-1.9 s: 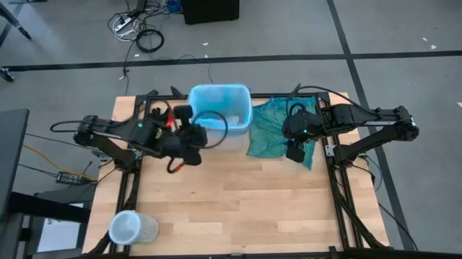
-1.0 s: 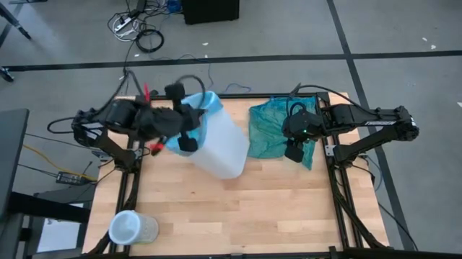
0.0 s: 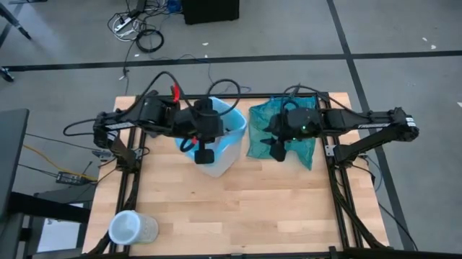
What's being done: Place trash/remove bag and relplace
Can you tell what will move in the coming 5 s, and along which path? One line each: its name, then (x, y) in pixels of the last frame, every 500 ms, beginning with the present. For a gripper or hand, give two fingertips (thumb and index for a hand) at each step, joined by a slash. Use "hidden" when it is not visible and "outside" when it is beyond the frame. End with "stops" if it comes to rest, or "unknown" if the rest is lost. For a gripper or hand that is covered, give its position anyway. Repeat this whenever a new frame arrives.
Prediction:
white plastic bin: (212, 138) (215, 137) (213, 143) (212, 147) (217, 149) (218, 152) (213, 173) (210, 207) (220, 204) (220, 191) (212, 186)
blue trash bag: (212, 130) (214, 130) (212, 136) (212, 141) (217, 143) (218, 146) (212, 158) (205, 176) (212, 168) (198, 135) (188, 111)
robot's left gripper: (222, 133)/(222, 133) (229, 135)/(229, 135) (233, 146)/(233, 146) (233, 167)/(233, 167) (219, 172)/(219, 172) (194, 191)/(194, 191) (201, 176)/(201, 177) (210, 129)/(210, 129) (195, 58)/(195, 58) (140, 8)/(140, 8) outside
robot's right gripper: (260, 140)/(263, 131) (248, 142)/(250, 126) (243, 135)/(245, 121) (244, 123)/(247, 115) (253, 116)/(255, 111) (254, 108)/(256, 105) (249, 113)/(251, 110) (245, 118)/(245, 115) (247, 119)/(248, 118) (261, 101)/(261, 100) (254, 135)/(254, 135)

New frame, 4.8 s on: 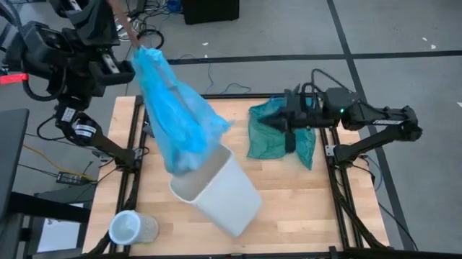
white plastic bin: (217, 189) (204, 182) (191, 176) stops
blue trash bag: (178, 115) (202, 104) (225, 94) (201, 84) (211, 94) (239, 98) (226, 82) (207, 90) (214, 99) (228, 90) (232, 90)
robot's left gripper: outside outside outside outside outside outside outside (208, 1)/(208, 1) (214, 22)/(214, 22) (209, 3)/(209, 3) (212, 2)/(212, 2)
robot's right gripper: (258, 118)/(258, 118) (253, 140)/(253, 140) (254, 138)/(254, 138) (242, 124)/(243, 123) (230, 119)/(230, 113) (226, 120)/(227, 116) (249, 85)/(252, 83) (239, 99)/(241, 96) (239, 101)/(242, 97) (239, 104)/(243, 97) (245, 92)/(250, 86)

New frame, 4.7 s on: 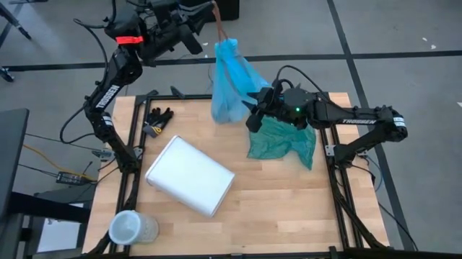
blue trash bag: (235, 86) (230, 92) (225, 99) (219, 106) (232, 110) (245, 114) (220, 82) (200, 82) (201, 97) (204, 106) (204, 106)
robot's left gripper: (212, 3)/(212, 3) (211, 1)/(211, 1) (212, 3)/(212, 4) (218, 18)/(218, 18) (231, 50)/(231, 50) (218, 79)/(218, 79) outside outside (190, 46)/(190, 46) (169, 77)/(169, 77) (173, 88)/(174, 93)
robot's right gripper: (241, 100)/(246, 94) (247, 85)/(252, 80) (235, 94)/(239, 87) (227, 86)/(231, 80) (248, 71)/(248, 71) (266, 70)/(266, 70) (272, 92)/(272, 92) (269, 96)/(269, 96) (269, 97)/(269, 96) (269, 97)/(269, 96) (265, 105)/(267, 97)

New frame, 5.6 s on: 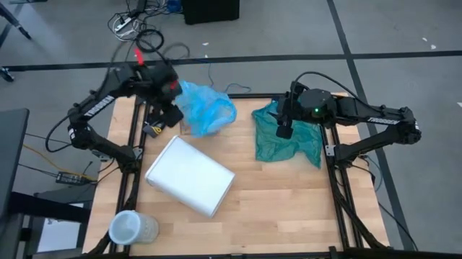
white plastic bin: (191, 176) (191, 176) (193, 177) (200, 179) (206, 182) (201, 177) (194, 170) (192, 152) (191, 164) (198, 173) (205, 181)
robot's left gripper: (175, 110)/(179, 116) (162, 126)/(167, 131) (151, 125)/(157, 129) (164, 146)/(168, 148) (186, 156)/(187, 156) (186, 137)/(186, 137) (197, 148)/(197, 149) (201, 145)/(201, 146) (205, 169)/(205, 170) (215, 173)/(215, 174) (221, 171)/(221, 172)

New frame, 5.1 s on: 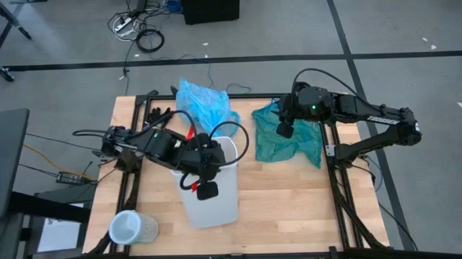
white plastic bin: (206, 183) (206, 162) (212, 159) (209, 145) (209, 151) stops
robot's left gripper: (220, 169)/(220, 170) (217, 155)/(217, 156) (219, 153)/(220, 154) (219, 154)/(219, 155) (221, 167)/(221, 168) (220, 168)/(220, 173) (220, 164)/(220, 173) (218, 150)/(219, 159) (195, 116)/(197, 125) (181, 116)/(182, 126) (180, 110)/(182, 120)
robot's right gripper: (271, 110)/(273, 103) (271, 110)/(273, 103) (271, 109)/(274, 102) (271, 109)/(274, 102) (271, 107)/(274, 101) (272, 107)/(274, 100) (271, 108)/(274, 101) (274, 99)/(279, 90) (277, 106)/(280, 96) (279, 110)/(281, 101) (274, 109)/(275, 100)

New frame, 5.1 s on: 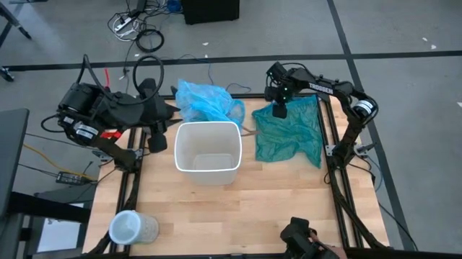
green trash bag: (289, 131) (289, 131) (281, 125) (281, 130) (283, 135) stops
hand on the right: (310, 249)/(312, 232) (312, 253)/(312, 237) (318, 256)/(323, 244) outside outside outside outside outside outside outside outside
robot's left gripper: (180, 110)/(182, 119) (181, 107)/(184, 117) (181, 90)/(185, 100) (189, 75)/(193, 85) (187, 83)/(190, 92) (185, 86)/(188, 94) (185, 85)/(188, 94) (185, 85)/(188, 94) (185, 86)/(189, 94) (186, 86)/(189, 95) (189, 93)/(191, 101)
robot's right gripper: (273, 111)/(275, 102) (277, 105)/(278, 104) (278, 70)/(278, 70) (293, 67)/(293, 66) (285, 96)/(291, 89) (292, 112)/(298, 106) (295, 115)/(301, 109) (300, 121)/(303, 117) (301, 116)/(301, 116) (299, 95)/(300, 93) (298, 118)/(305, 110)

